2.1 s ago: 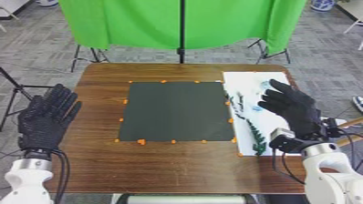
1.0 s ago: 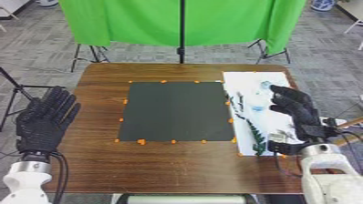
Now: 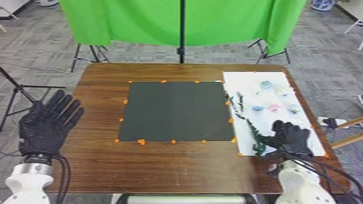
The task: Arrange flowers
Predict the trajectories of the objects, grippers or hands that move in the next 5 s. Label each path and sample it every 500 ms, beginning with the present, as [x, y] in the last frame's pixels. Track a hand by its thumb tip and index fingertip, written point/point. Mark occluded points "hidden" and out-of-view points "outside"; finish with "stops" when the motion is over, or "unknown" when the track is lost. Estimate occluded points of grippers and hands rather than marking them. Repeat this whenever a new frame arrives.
green leafy sprig: [258, 139] [257, 140] [257, 141] [254, 138] [232, 123] [193, 110] [176, 116] [158, 121] [148, 125] stops
left robot hand: [39, 102]/[61, 91] [37, 104]/[59, 94] [36, 106]/[58, 96] [36, 107]/[57, 97] [37, 107]/[58, 97] [43, 105]/[63, 95] [49, 103]/[69, 94] [56, 101]/[76, 92] [54, 101]/[76, 92] [42, 104]/[67, 94] [32, 106]/[60, 96]
right robot hand: [257, 138]/[275, 124] [256, 142]/[268, 128] [254, 146]/[262, 132] [252, 142]/[258, 129] [231, 126]/[232, 117] [190, 113]/[192, 104] [172, 115]/[175, 105] [154, 118]/[159, 105] [146, 117]/[152, 102] [153, 110]/[162, 95] [176, 106]/[185, 91]

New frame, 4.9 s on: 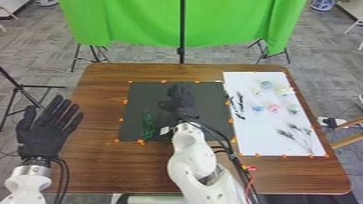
olive three-branched sprig: [297, 137] hidden [297, 137] [297, 137] [304, 135] [283, 116] [248, 115] [212, 114] [183, 114] [178, 119] [172, 123]
left robot hand: [31, 107]/[60, 96] [34, 105]/[60, 94] [35, 106]/[59, 95] [35, 108]/[58, 98] [35, 110]/[58, 100] [36, 111]/[59, 101] [44, 107]/[66, 98] [52, 104]/[74, 95] [57, 101]/[79, 93] [55, 102]/[77, 94] [53, 103]/[74, 96]
right robot hand: [158, 104]/[169, 89] [247, 111]/[250, 97] [290, 126]/[288, 116] [294, 142]/[297, 134] [299, 144]/[305, 137] [283, 130]/[285, 121] [247, 124]/[251, 114] [212, 118]/[218, 107] [182, 114]/[190, 102] [177, 116]/[186, 104] [172, 118]/[182, 106]

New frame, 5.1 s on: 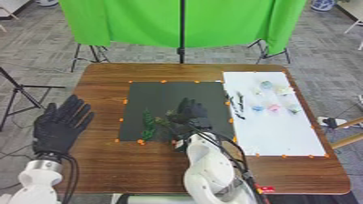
dark green forked sprig: [236, 105] [236, 105] [236, 105] [236, 105] [236, 105] [236, 105] [236, 105] [236, 105] [235, 105] [235, 105] [222, 112]
left robot hand: [52, 104]/[74, 96] [51, 106]/[73, 97] [50, 106]/[73, 97] [50, 107]/[72, 98] [50, 108]/[72, 99] [50, 109]/[73, 100] [47, 109]/[71, 100] [46, 109]/[70, 101] [51, 109]/[73, 101] [57, 109]/[78, 101] [56, 109]/[76, 101]
right robot hand: [171, 118]/[181, 106] [176, 135]/[183, 114] [175, 139]/[181, 118] [191, 120]/[203, 102] [210, 105]/[223, 90] [223, 105]/[232, 92] [228, 104]/[236, 91] [227, 102]/[235, 86] [225, 103]/[232, 89] [223, 107]/[230, 93] [217, 107]/[222, 95]

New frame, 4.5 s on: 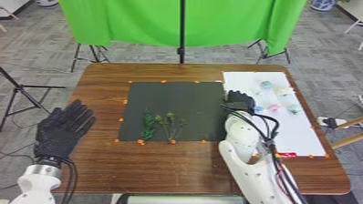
dark green forked sprig: [235, 105] [222, 112] [208, 119] [198, 126] [196, 127] [195, 126] [196, 127] [197, 126] [200, 125] [202, 124] [204, 123]
left robot hand: [57, 109]/[78, 101] [56, 109]/[76, 101] [55, 110]/[75, 102] [53, 111]/[74, 103] [50, 113]/[72, 105] [48, 116]/[70, 108] [49, 115]/[70, 107] [50, 116]/[71, 108] [52, 116]/[72, 108] [53, 117]/[73, 108] [58, 115]/[77, 106]
right robot hand: [223, 107]/[230, 93] [217, 107]/[222, 95] [210, 110]/[213, 98] [200, 122]/[204, 106] [197, 126]/[205, 109] [199, 127]/[206, 109] [190, 143]/[195, 121] [192, 141]/[197, 120] [193, 137]/[199, 118] [194, 134]/[201, 117] [208, 119]/[214, 107]

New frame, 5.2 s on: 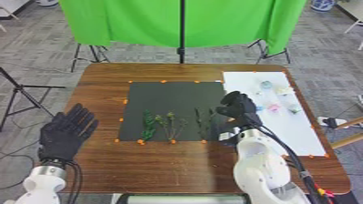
blue flower: [258, 108] hidden [258, 108] [240, 100] [189, 86] [123, 105] [126, 119] hidden hidden [139, 124] [139, 124]
left robot hand: [60, 113]/[79, 104] [62, 106]/[81, 97] [62, 107]/[82, 98] [60, 108]/[80, 99] [54, 108]/[74, 99] [54, 97]/[74, 89] [50, 94]/[72, 85] [51, 95]/[73, 85] [52, 96]/[74, 88] [50, 100]/[73, 91] [44, 109]/[65, 100]
right robot hand: [217, 110]/[222, 101] [250, 107]/[255, 96] [254, 114]/[255, 105] [240, 105]/[241, 98] [192, 90]/[192, 82] [125, 106]/[121, 96] [128, 118]/[122, 109] [130, 119]/[124, 108] [130, 117]/[125, 105] [171, 86]/[171, 70] [268, 95]/[271, 82]

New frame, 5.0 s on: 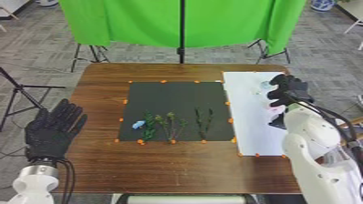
pink flower: [274, 108] [274, 108] [267, 103] [221, 76] [179, 91] [146, 103] [147, 104] stops
left robot hand: [44, 109]/[65, 100] [44, 110]/[65, 101] [45, 111]/[65, 102] [46, 111]/[66, 103] [50, 104]/[70, 96] [54, 99]/[73, 91] [54, 99]/[74, 90] [56, 100]/[75, 91] [55, 104]/[74, 96] [49, 110]/[69, 101] [46, 113]/[66, 104]
right robot hand: [268, 95]/[271, 82] [269, 105]/[271, 95] [263, 108]/[266, 100] [222, 80]/[223, 72] [181, 93]/[179, 84] [148, 104]/[144, 93] [149, 104]/[146, 93] [149, 100]/[149, 87] [181, 89]/[186, 74] [256, 92]/[261, 80] [294, 110]/[299, 99]

